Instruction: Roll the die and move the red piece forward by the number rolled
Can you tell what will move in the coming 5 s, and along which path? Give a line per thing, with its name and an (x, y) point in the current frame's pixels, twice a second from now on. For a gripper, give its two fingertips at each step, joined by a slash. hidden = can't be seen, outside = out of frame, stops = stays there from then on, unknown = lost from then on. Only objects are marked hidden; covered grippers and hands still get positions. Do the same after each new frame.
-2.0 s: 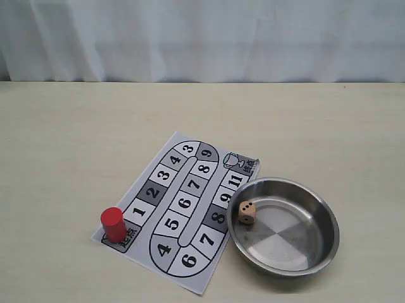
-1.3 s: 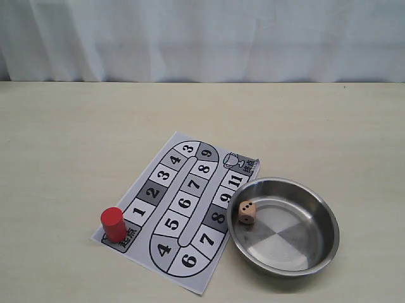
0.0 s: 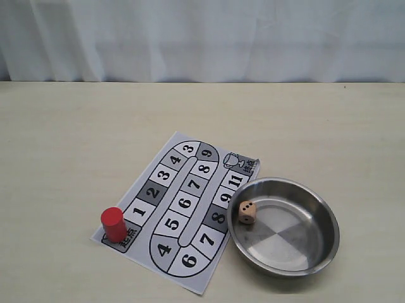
robot's right gripper: outside (333, 167)/(360, 153) (286, 177)/(311, 159) (272, 210)/(298, 192) (255, 210)/(279, 194) (245, 214)/(270, 199) (237, 215)/(261, 197) (239, 216)/(257, 204) (245, 197)/(263, 184) (275, 140)/(296, 135) (263, 146)/(280, 141)

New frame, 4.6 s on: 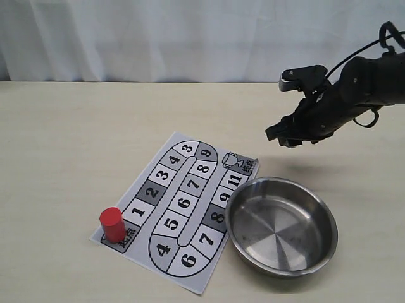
robot's right gripper: (280, 141)/(300, 137) (244, 150)/(262, 145) (242, 141)/(273, 136) (243, 142)/(273, 137) (252, 148)/(264, 145) (259, 139)/(260, 138) (201, 184)/(202, 182) (178, 258)/(178, 255) outside outside outside

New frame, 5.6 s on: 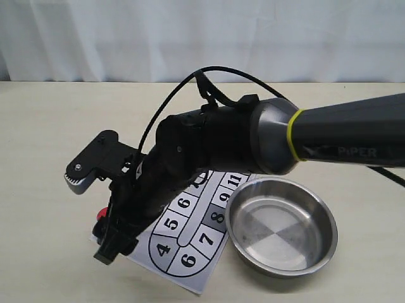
red cylindrical game piece: (110, 224) hidden hidden hidden (133, 196) (141, 179) (149, 167) (167, 157) (172, 149) (179, 149) (185, 144)
robot's right gripper: (102, 247)/(129, 206) (93, 237)/(122, 200) (99, 234)/(117, 210) (110, 204)/(126, 187) (122, 208)/(137, 192) (133, 178)/(149, 164) (139, 171)/(155, 158) (157, 169)/(173, 158) (169, 147)/(185, 138) (169, 145)/(185, 136) (183, 143)/(199, 134)

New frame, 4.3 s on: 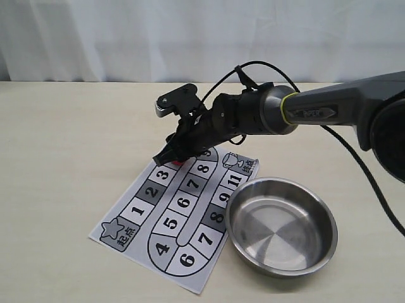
red cylindrical game piece: (177, 151) (183, 146) (188, 141) stops
robot's right gripper: (170, 154)/(185, 145) (184, 133)/(200, 126) (182, 143)/(198, 135) (175, 144)/(203, 132) (212, 128)/(220, 126) (311, 142)/(313, 142) (353, 149)/(355, 149) outside outside stops

